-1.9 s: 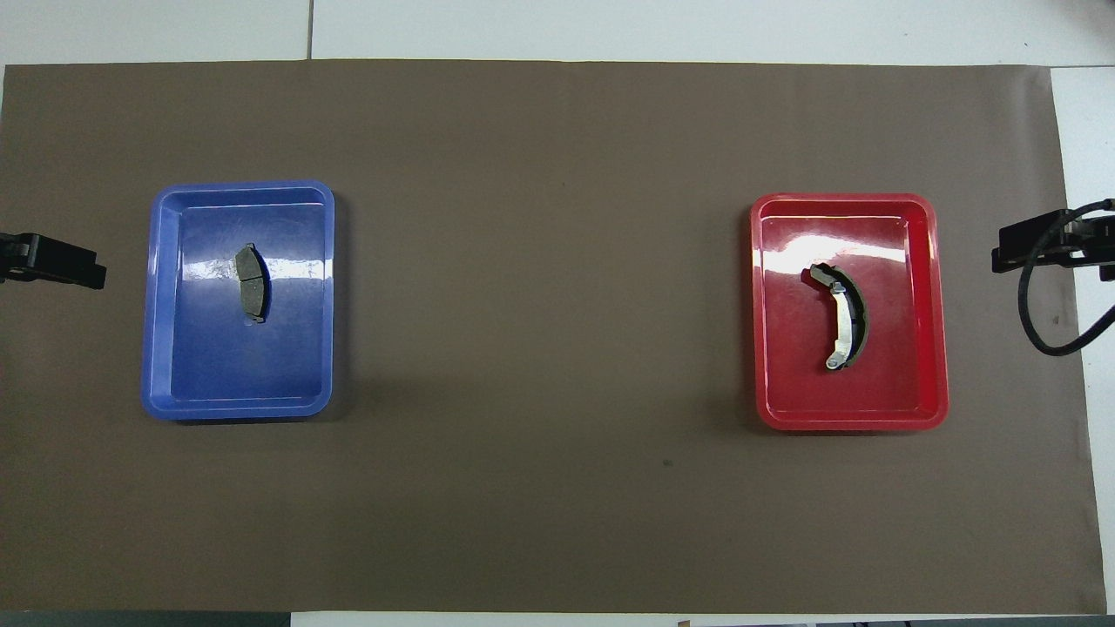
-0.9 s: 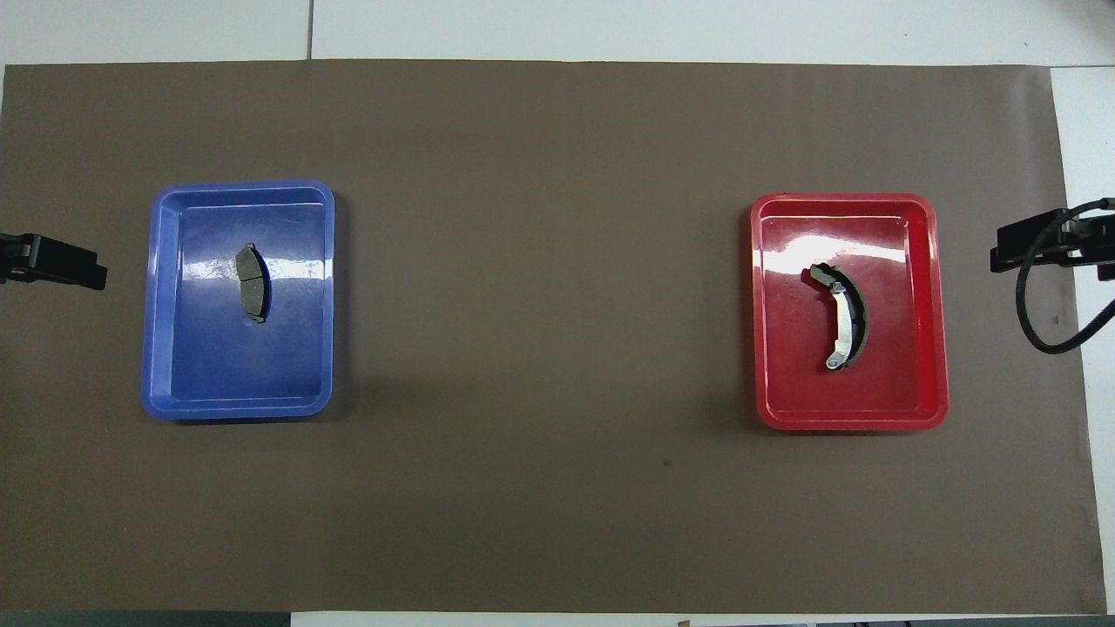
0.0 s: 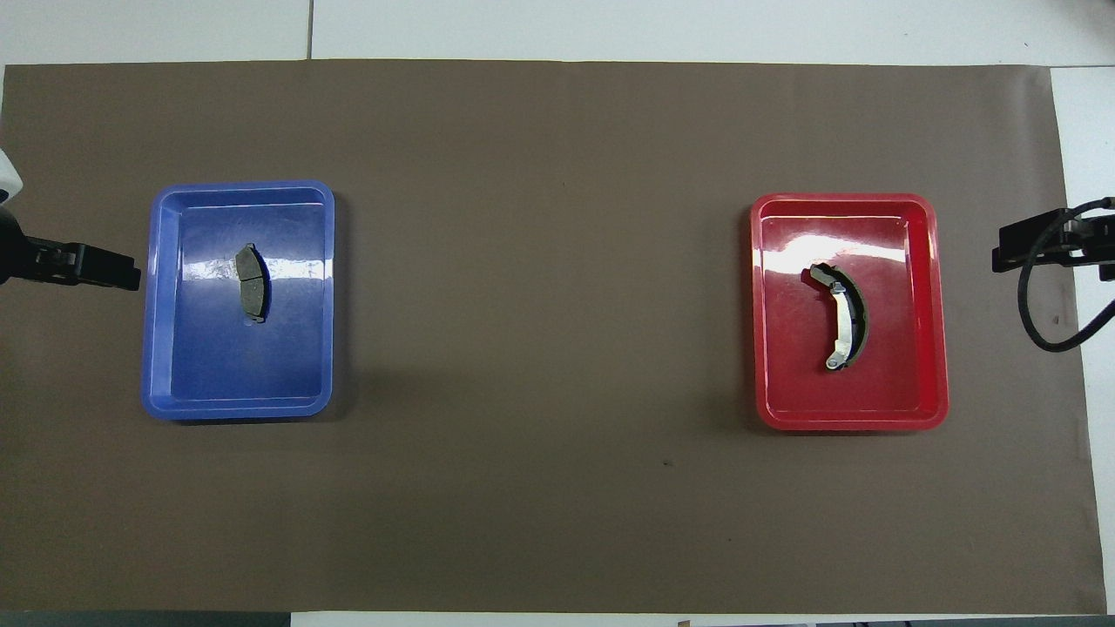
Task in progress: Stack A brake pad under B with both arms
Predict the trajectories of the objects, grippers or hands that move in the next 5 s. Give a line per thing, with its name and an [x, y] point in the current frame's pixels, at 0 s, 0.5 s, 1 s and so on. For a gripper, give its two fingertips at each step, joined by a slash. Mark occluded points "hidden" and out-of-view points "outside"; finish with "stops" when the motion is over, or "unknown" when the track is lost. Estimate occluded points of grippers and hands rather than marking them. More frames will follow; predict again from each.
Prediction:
small dark grey brake pad: [253, 284] [253, 284] [253, 284] [253, 284] [253, 284] [250, 290] [280, 274] [381, 275] [482, 294] [514, 304] [514, 306]
robot's left gripper: [122, 275]/[32, 269] [201, 281]/[125, 278] [261, 278]/[196, 279] [268, 280]/[207, 283] [272, 278]/[216, 281] [259, 288]/[234, 289] [264, 269]/[237, 269] [400, 267]/[374, 265] [499, 287]/[474, 286] [529, 302]/[495, 302] [472, 275]/[407, 280]
robot's right gripper: [1105, 267]/[1003, 259] [1105, 267]/[1003, 259] [1105, 267]/[1003, 259] [1105, 267]/[1003, 259] [1105, 267]/[1003, 259] [1106, 267]/[1003, 259] [1107, 267]/[1005, 259] [1086, 266]/[989, 258] [974, 293]/[900, 289] [907, 298]/[845, 300] [885, 303]/[828, 310]

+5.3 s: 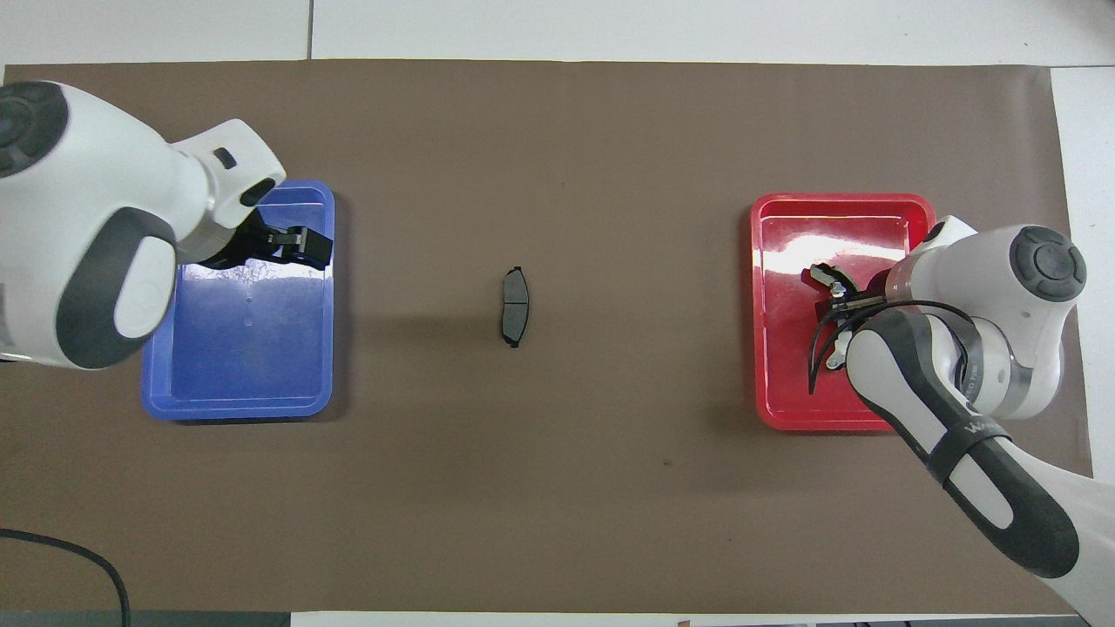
curved black and silver brake shoe: [841, 315] [843, 302] [732, 300] [606, 303] [548, 302] [531, 304] [529, 302] [528, 303] [526, 302] [524, 301] [516, 303]
robot's left gripper: [335, 258]/[262, 256] [117, 273]/[34, 263] [81, 303]/outside [78, 307]/outside [87, 292]/outside stops
robot's right gripper: [869, 304]/[822, 311] [859, 300]/[833, 303] [763, 281]/[734, 280] [623, 301]/[595, 298] [574, 300]/[546, 299] [557, 301]/[529, 300] [553, 296]/[526, 295] [554, 296]/[527, 297] [553, 297]/[526, 298] [549, 293]/[522, 294] [541, 295]/[514, 296]

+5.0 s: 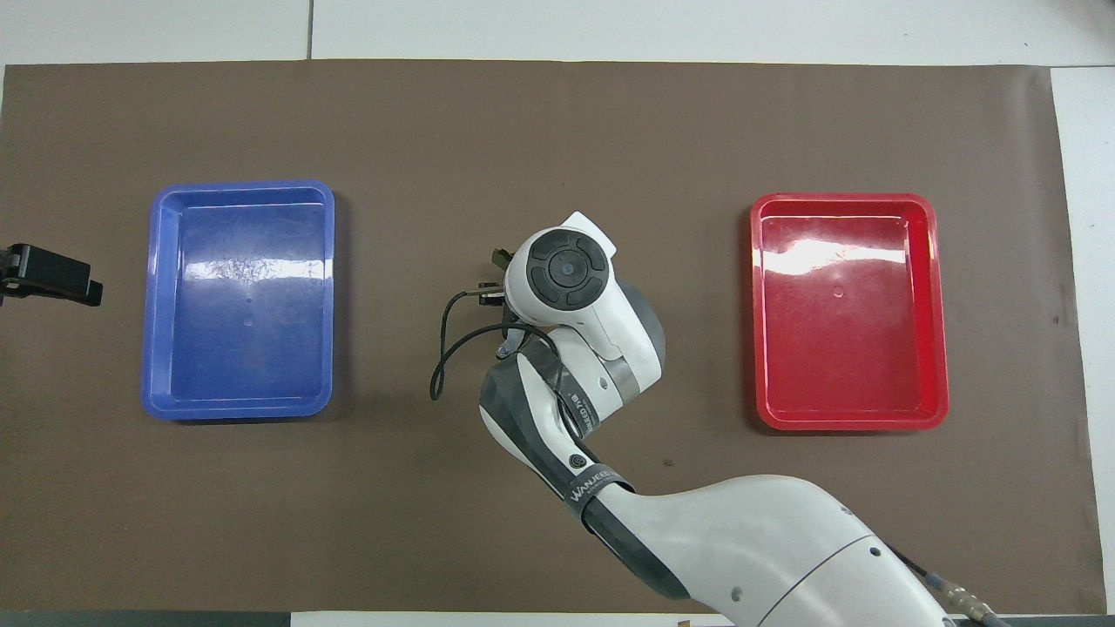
robot's right gripper: [541, 295]/[514, 295] [542, 294]/[516, 294] [553, 293]/[497, 295] [628, 246]/[563, 238] [810, 218]/[740, 196] [959, 233]/[877, 210] outside/[1023, 271] [1081, 292]/[982, 280] stops

